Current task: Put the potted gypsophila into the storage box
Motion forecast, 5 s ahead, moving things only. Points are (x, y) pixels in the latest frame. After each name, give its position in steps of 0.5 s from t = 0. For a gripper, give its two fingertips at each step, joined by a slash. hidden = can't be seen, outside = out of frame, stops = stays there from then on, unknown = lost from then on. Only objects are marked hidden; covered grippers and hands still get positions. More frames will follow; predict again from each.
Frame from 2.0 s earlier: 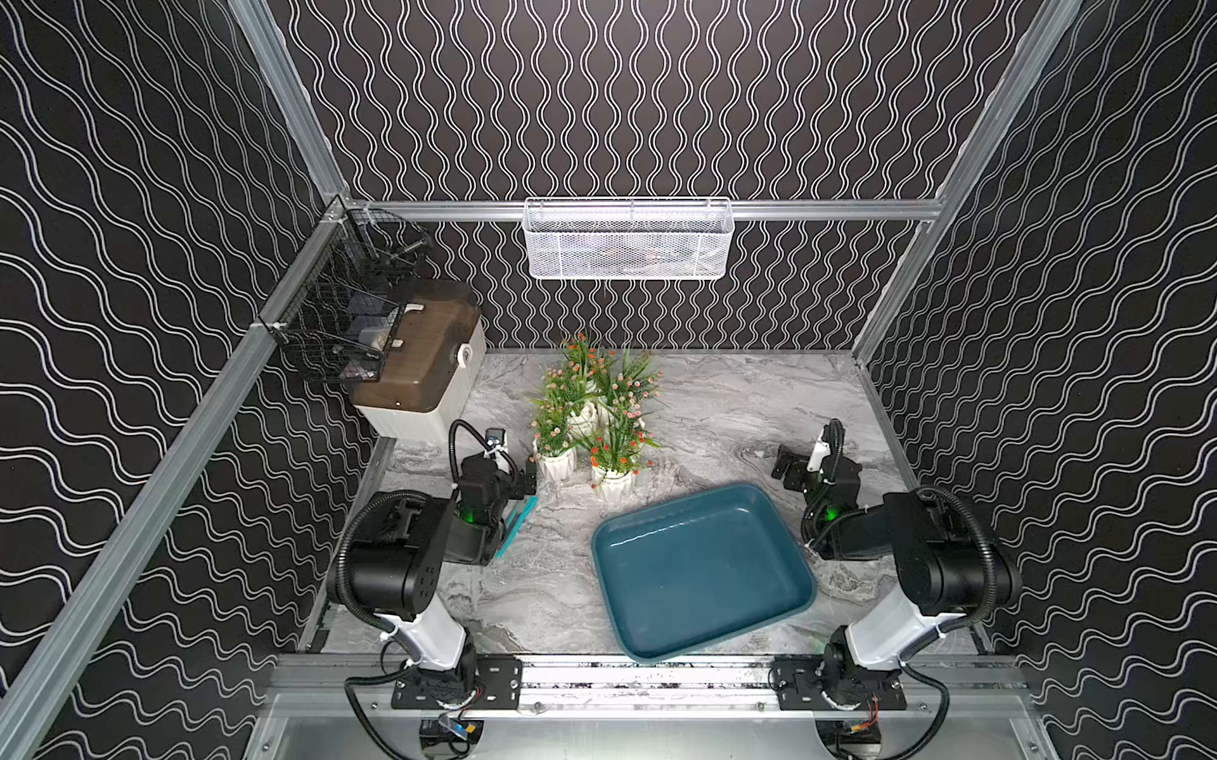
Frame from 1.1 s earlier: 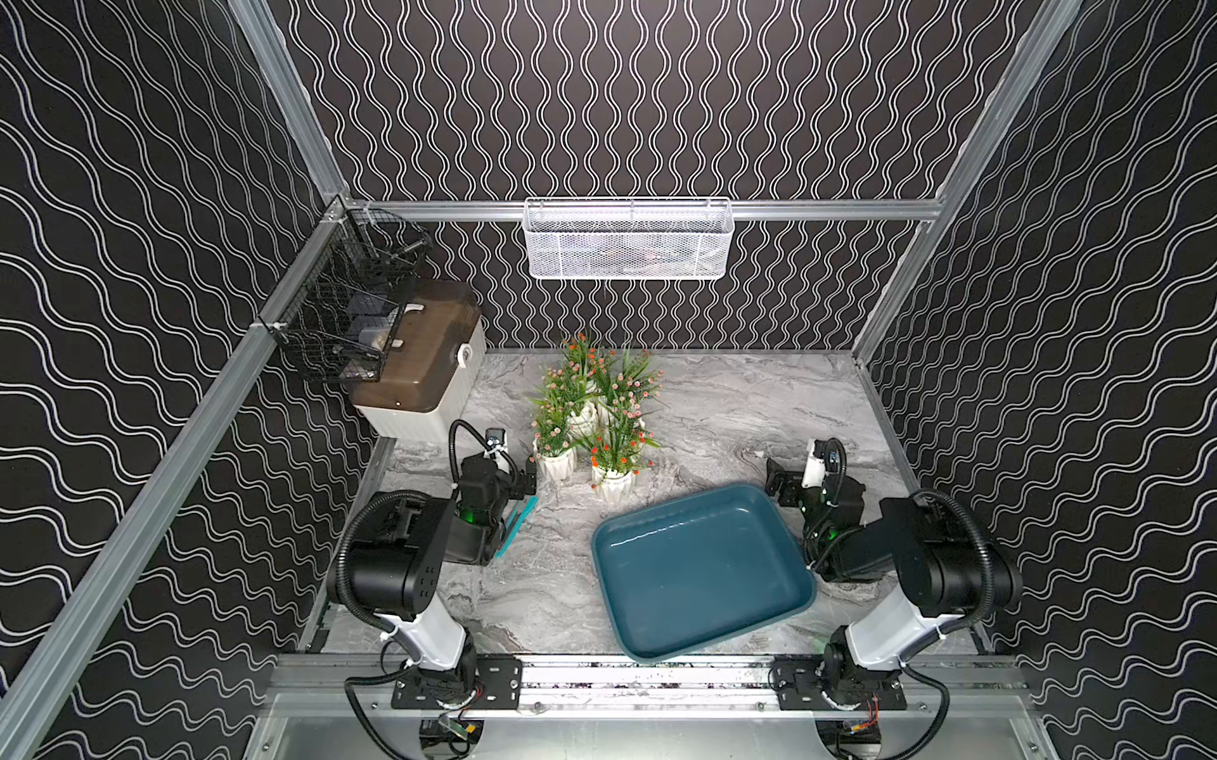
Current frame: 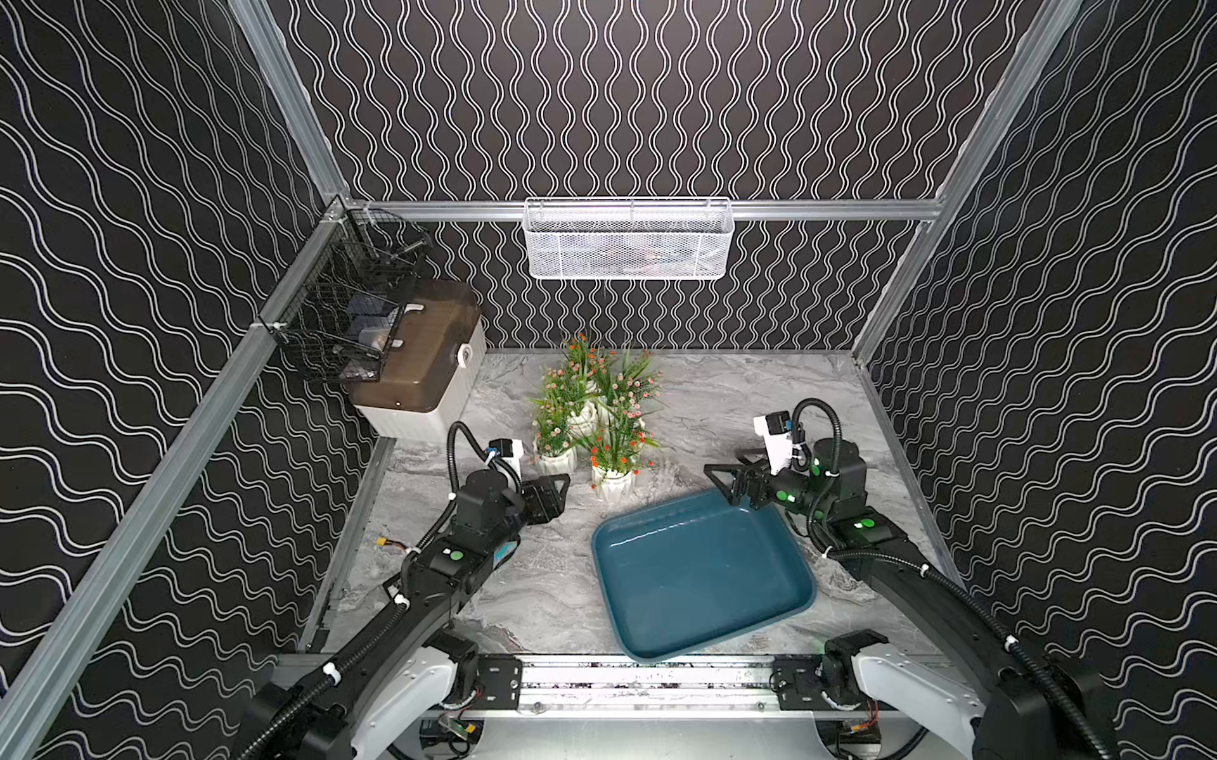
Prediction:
white potted plant with orange flowers: (614, 462) (614, 462) (614, 462) (614, 462) (614, 462) (614, 462) (617, 459) (624, 452) (674, 462) (725, 478) (736, 491)
robot's left gripper: (540, 484)/(569, 479) (566, 505)/(587, 496) (560, 503)/(580, 493) (560, 504)/(580, 494) (561, 511)/(580, 501) stops
robot's right gripper: (705, 468)/(734, 454) (652, 496)/(680, 469) (614, 498)/(647, 469) (602, 488)/(639, 464) (596, 480)/(633, 459) (595, 478)/(629, 457) (598, 477)/(631, 454) (605, 456)/(640, 431) (654, 464)/(694, 443) (714, 493)/(759, 481) (720, 503)/(763, 497)

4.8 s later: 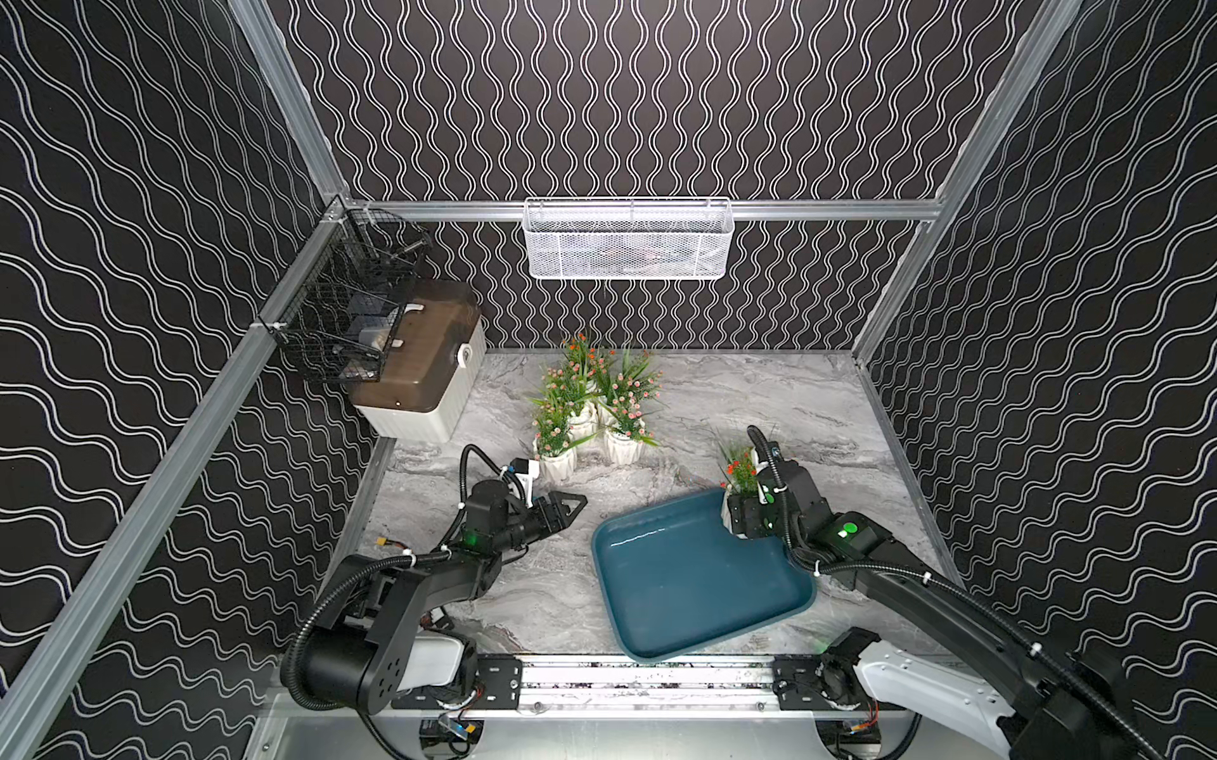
white potted plant with orange flowers: (742, 492) (728, 488) (726, 467) stops
teal plastic storage box: (702, 568) (698, 560) (702, 532) stops
robot's right gripper: (729, 502)/(773, 496) (716, 494)/(756, 490) (717, 475)/(757, 471) (711, 470)/(757, 464) (723, 469)/(771, 468) (721, 452)/(763, 444) (641, 466)/(680, 449) (617, 456)/(659, 441) (608, 451)/(649, 437) (607, 440)/(644, 428) (611, 437)/(642, 427)

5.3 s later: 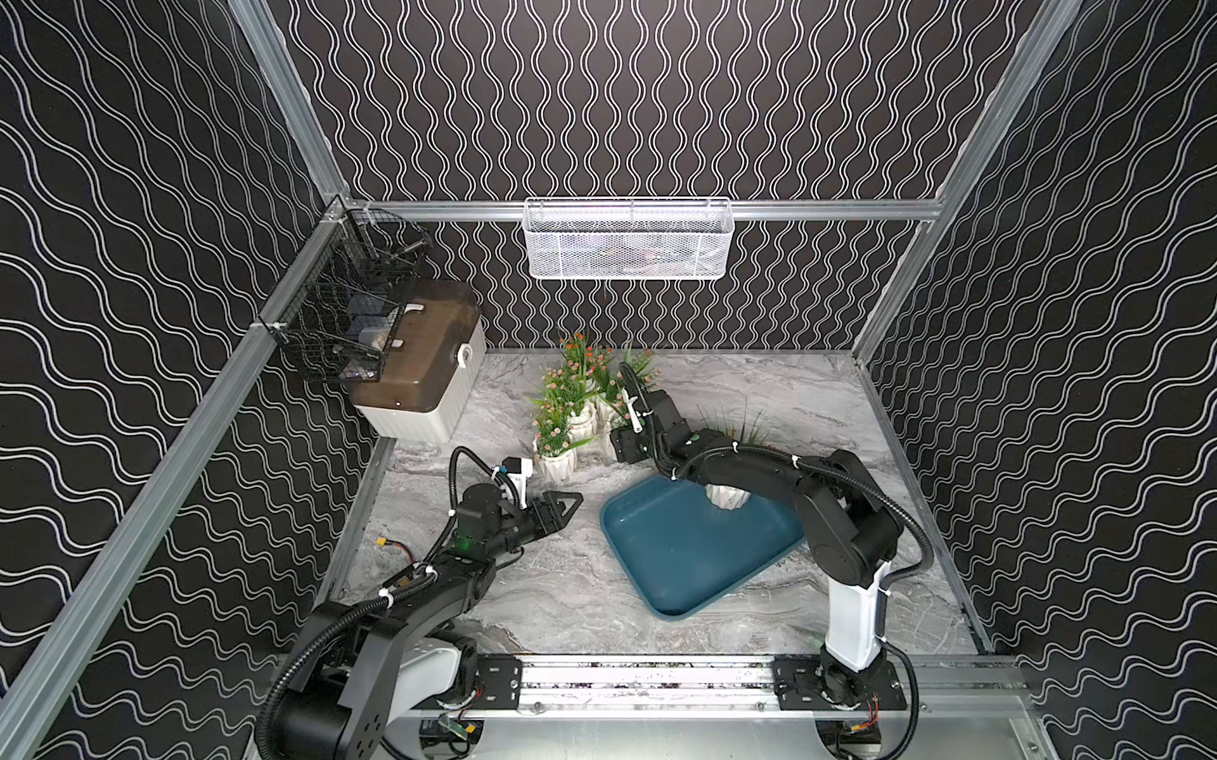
white potted plant with pink flowers: (627, 429) (629, 426) (637, 422) (652, 435) (673, 458) (684, 486) (688, 498) (688, 494) stops
robot's right gripper: (612, 437)/(644, 426) (617, 433)/(650, 421) (625, 431)/(659, 416) (644, 447)/(678, 429) (664, 471)/(698, 452) (676, 498)/(709, 478) (678, 511)/(710, 493) (680, 511)/(713, 493) (676, 502)/(709, 486) (670, 499)/(711, 482) (685, 483)/(729, 465)

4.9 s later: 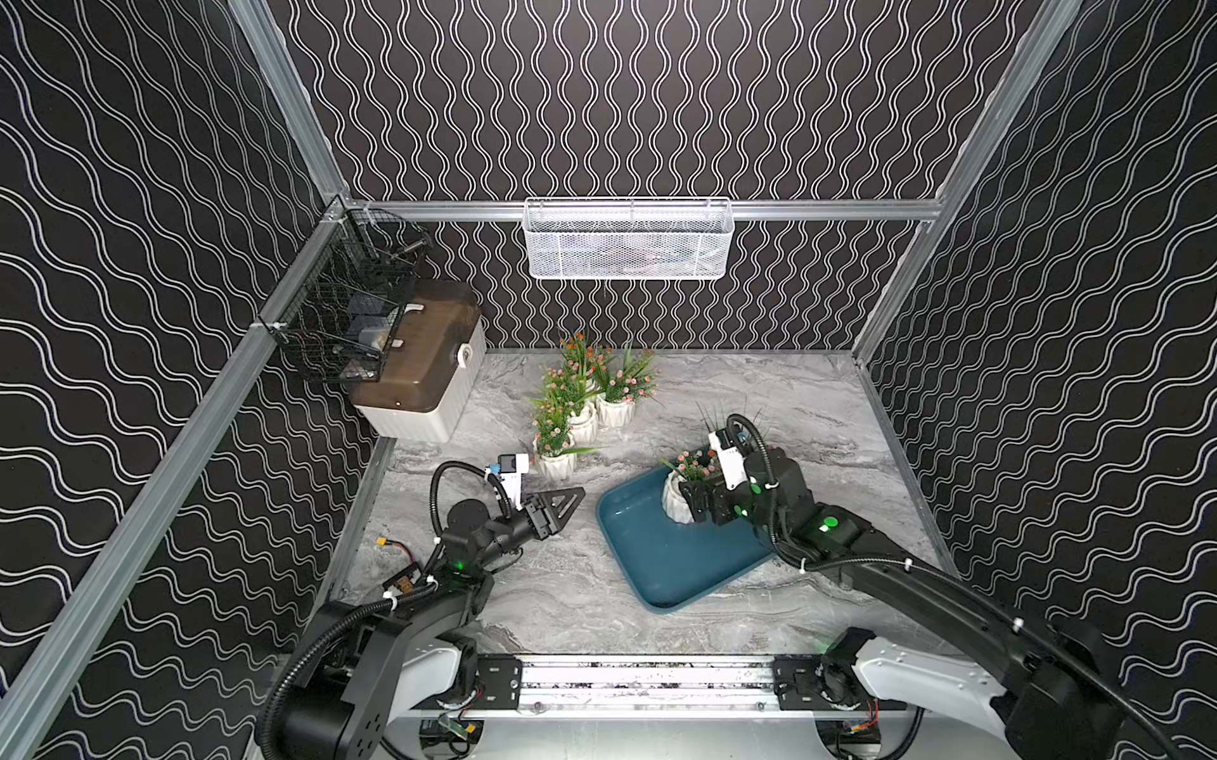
robot's right gripper: (681, 486)/(725, 468) (675, 471)/(718, 453) (651, 434)/(693, 421) (627, 419)/(665, 407) (611, 418)/(648, 403) (604, 407)/(639, 393) (598, 408)/(630, 394) (600, 410)/(627, 397) (604, 406)/(639, 389) (591, 386)/(628, 372) (589, 394)/(624, 380)

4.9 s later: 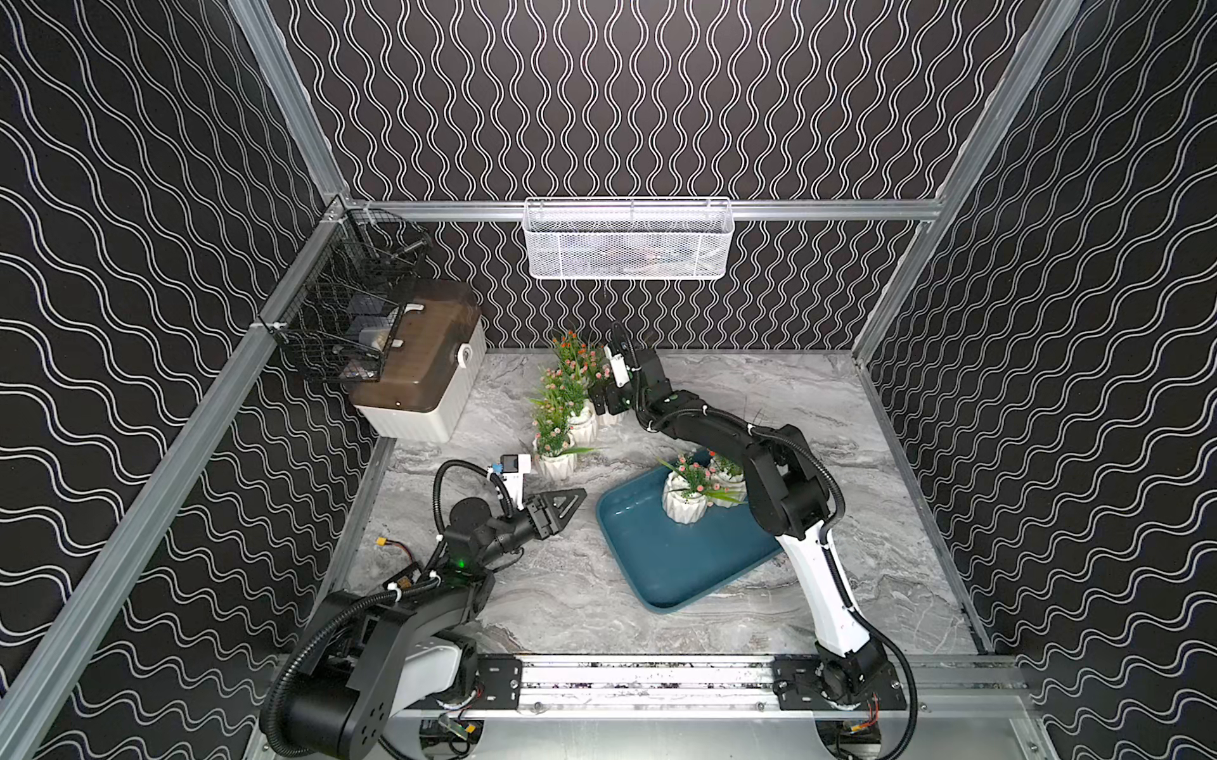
white potted plant with pink flowers: (618, 389) (618, 389) (620, 397) (624, 403) (624, 403) (624, 407) (624, 407) (624, 403) (627, 393) (634, 393) (648, 416)
robot's right gripper: (588, 391)/(624, 377) (592, 395)/(622, 383) (606, 403)/(637, 390) (612, 403)/(644, 389) (611, 402)/(642, 389) (611, 414)/(644, 400) (613, 419)/(646, 404) (613, 414)/(644, 400) (615, 397)/(647, 381) (625, 392)/(659, 373) (639, 426)/(673, 404)

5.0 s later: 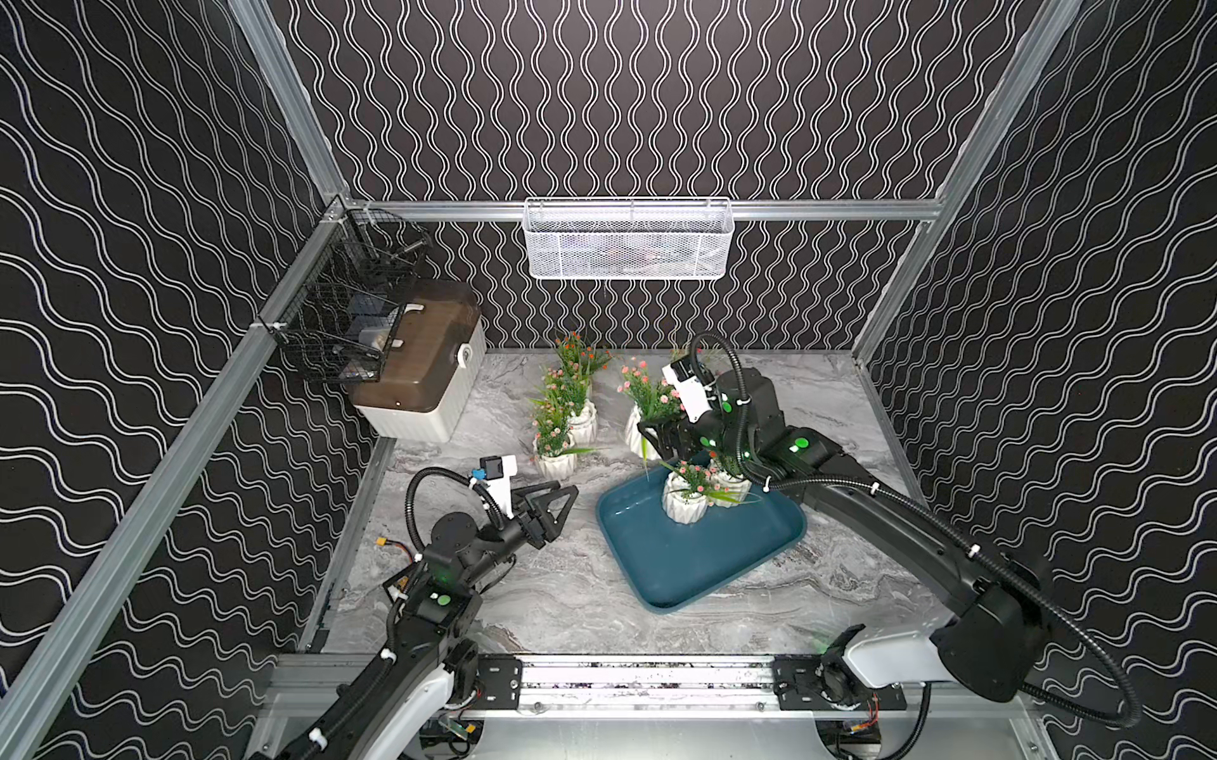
white potted plant with pink flowers: (648, 416) (643, 470) (635, 504) stops
robot's left gripper: (559, 484)/(577, 490) (560, 494)/(580, 499) (561, 494)/(580, 499) (561, 495)/(580, 500) (561, 495)/(581, 500) (562, 495)/(581, 500) (562, 496)/(581, 500) (563, 493)/(582, 499) (570, 492)/(586, 499) (573, 491)/(588, 501) (601, 500)/(609, 512)
robot's right gripper: (639, 426)/(673, 404) (640, 491)/(669, 463) (626, 517)/(654, 489) (624, 518)/(655, 494) (621, 517)/(653, 493) (618, 515)/(650, 490) (615, 507)/(651, 477) (654, 469)/(695, 450) (750, 487)/(791, 504) (751, 551)/(772, 571) (750, 552)/(761, 572)

